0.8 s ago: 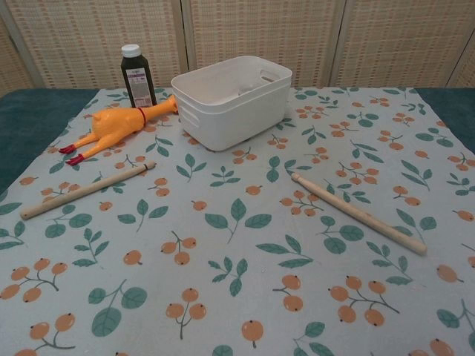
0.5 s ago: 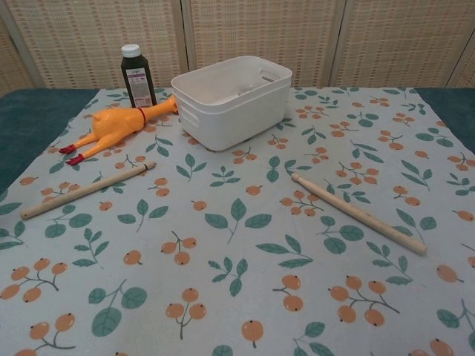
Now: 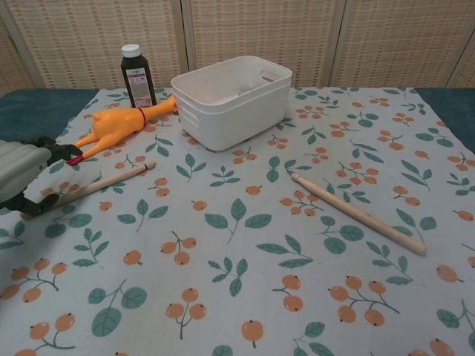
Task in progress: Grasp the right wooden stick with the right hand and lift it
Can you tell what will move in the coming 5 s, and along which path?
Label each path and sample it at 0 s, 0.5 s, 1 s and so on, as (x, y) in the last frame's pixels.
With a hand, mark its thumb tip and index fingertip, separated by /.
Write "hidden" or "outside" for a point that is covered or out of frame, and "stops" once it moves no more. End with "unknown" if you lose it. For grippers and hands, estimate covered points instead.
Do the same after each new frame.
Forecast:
wooden drumstick with black ring: (90, 189) (90, 189) (90, 188) (88, 184) (85, 172) (59, 139) (51, 137) (44, 136) (43, 136) (44, 139) (43, 141)
plain wooden drumstick: (358, 214) (358, 214) (358, 214) (358, 214) (358, 214) (358, 214) (358, 214) (358, 214) (357, 214) (355, 221) (357, 232)
left robot hand: (56, 197)/(80, 153) (54, 206)/(73, 175) (51, 210)/(64, 191) (49, 205)/(56, 192) (48, 194)/(55, 180) (15, 172)/(22, 156) (7, 171)/(13, 154) (0, 170)/(5, 152) (0, 169)/(3, 151) (0, 170)/(4, 153) (0, 172)/(2, 155)
right robot hand: outside outside outside outside outside (474, 204)/(440, 155) (434, 224)/(404, 186) (400, 241)/(375, 211) (395, 244)/(371, 216) (393, 246)/(375, 223) (401, 247)/(390, 232)

